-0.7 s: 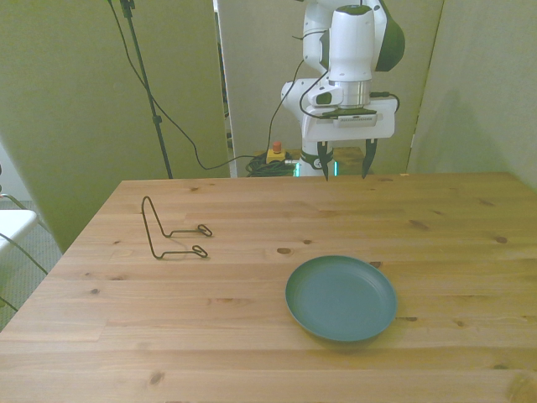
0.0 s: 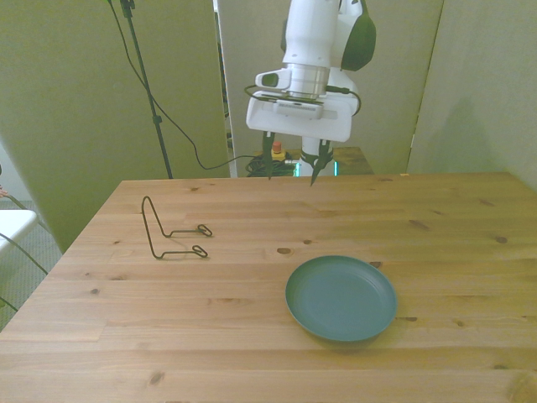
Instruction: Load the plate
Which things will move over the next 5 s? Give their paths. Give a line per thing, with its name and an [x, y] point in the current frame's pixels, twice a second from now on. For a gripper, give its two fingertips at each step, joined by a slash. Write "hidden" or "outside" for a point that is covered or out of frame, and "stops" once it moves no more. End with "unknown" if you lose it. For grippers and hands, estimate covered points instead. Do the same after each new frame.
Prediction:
robot gripper: [270, 180]/[311, 186] [252, 193]/[295, 197] [233, 207]/[278, 207] [223, 235]/[268, 236] [231, 265]/[274, 266] [257, 283]/[299, 279] [280, 296]/[322, 290] [282, 298]/[320, 292] [285, 298]/[310, 293] [286, 294]/[301, 292] [286, 288]/[293, 288]

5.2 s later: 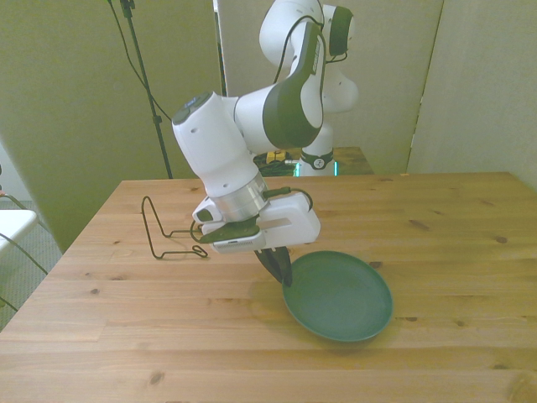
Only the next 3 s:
teal round plate: [337, 296] [322, 247] [279, 225] [229, 211] [179, 197] [167, 205] [167, 209]
robot gripper: [285, 285]/[289, 286] [269, 230]/[273, 232] [233, 203]/[237, 204] [193, 184]/[197, 184] [153, 164]/[157, 163] [144, 172]/[148, 171] [142, 177]/[147, 175]

